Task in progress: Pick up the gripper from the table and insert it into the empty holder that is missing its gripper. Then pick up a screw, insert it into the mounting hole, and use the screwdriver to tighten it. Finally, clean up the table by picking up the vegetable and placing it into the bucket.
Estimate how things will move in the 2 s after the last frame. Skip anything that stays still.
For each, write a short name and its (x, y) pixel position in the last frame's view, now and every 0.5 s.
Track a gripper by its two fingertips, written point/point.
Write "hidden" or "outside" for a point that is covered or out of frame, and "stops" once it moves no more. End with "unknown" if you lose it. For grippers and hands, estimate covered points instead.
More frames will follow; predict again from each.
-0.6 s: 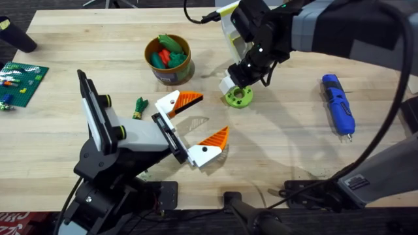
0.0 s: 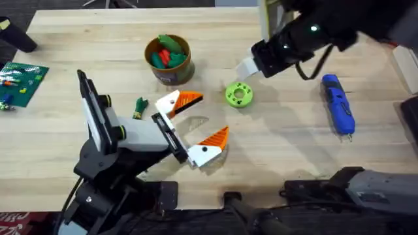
right gripper: (240, 78)/(242, 61) (230, 109)/(232, 86) (229, 112)/(231, 90) (233, 108)/(235, 90) (234, 106)/(235, 91)

